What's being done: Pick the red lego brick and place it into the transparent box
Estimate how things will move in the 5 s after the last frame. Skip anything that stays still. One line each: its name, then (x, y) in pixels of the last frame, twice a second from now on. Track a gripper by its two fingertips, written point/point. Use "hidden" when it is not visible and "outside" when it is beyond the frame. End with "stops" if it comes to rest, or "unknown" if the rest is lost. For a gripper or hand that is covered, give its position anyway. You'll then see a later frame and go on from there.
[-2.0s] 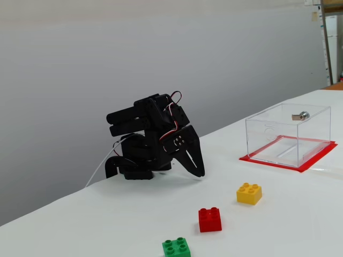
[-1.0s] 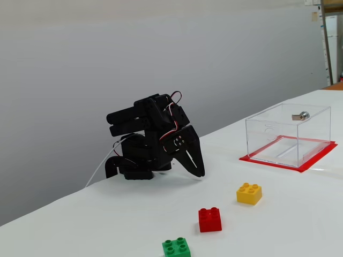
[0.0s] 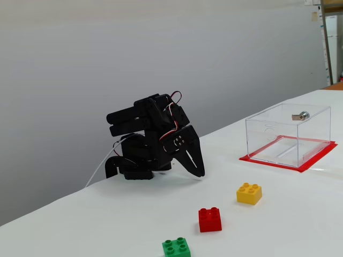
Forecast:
black robot gripper: (200, 177)/(204, 175) (200, 177)/(204, 175) (200, 177)/(204, 175) (202, 160)/(206, 159) (201, 153)/(205, 152) (202, 160)/(204, 159) (198, 185)/(199, 183) (203, 193)/(204, 191) (200, 200)/(206, 197) (196, 200)/(206, 199) (200, 211)/(207, 206)

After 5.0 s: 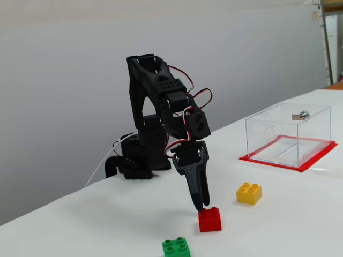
red lego brick: (210, 220) (210, 220) (210, 220) (209, 221) (209, 221) (209, 221) (209, 221) (209, 221) (209, 221) (208, 219) (204, 214)
black robot gripper: (200, 211)/(207, 206) (202, 217)/(208, 210) (205, 223)/(211, 213) (208, 225)/(214, 214) (209, 225)/(214, 214) (208, 224)/(214, 214) (207, 225)/(214, 214) (210, 225)/(214, 214) (211, 224)/(215, 213) (209, 219)/(215, 211) (204, 215)/(212, 207)

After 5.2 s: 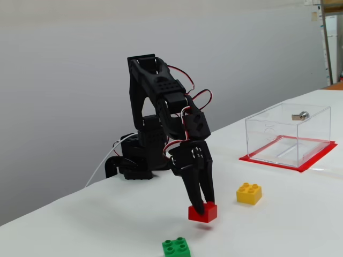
red lego brick: (203, 212) (208, 178) (229, 135) (249, 100) (264, 89) (277, 87) (290, 86) (288, 89) (285, 92) (288, 106) (304, 142)
black robot gripper: (202, 214)/(211, 205) (204, 178)/(217, 171) (226, 134)/(236, 128) (249, 98)/(255, 94) (267, 86)/(268, 84) (281, 84)/(283, 82) (296, 82)/(297, 81) (293, 86)/(295, 84) (291, 90)/(293, 88) (287, 95)/(292, 93) (281, 92)/(293, 93)

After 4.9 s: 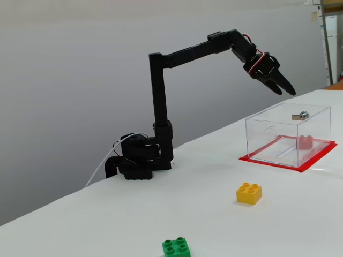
black robot gripper: (281, 94)/(294, 95) (282, 85)/(287, 84) (264, 79)/(267, 77) (234, 74)/(237, 73) (215, 89)/(218, 87) (211, 132)/(215, 130) (207, 156)/(211, 154) (202, 166)/(206, 165) (197, 177)/(200, 176) stops

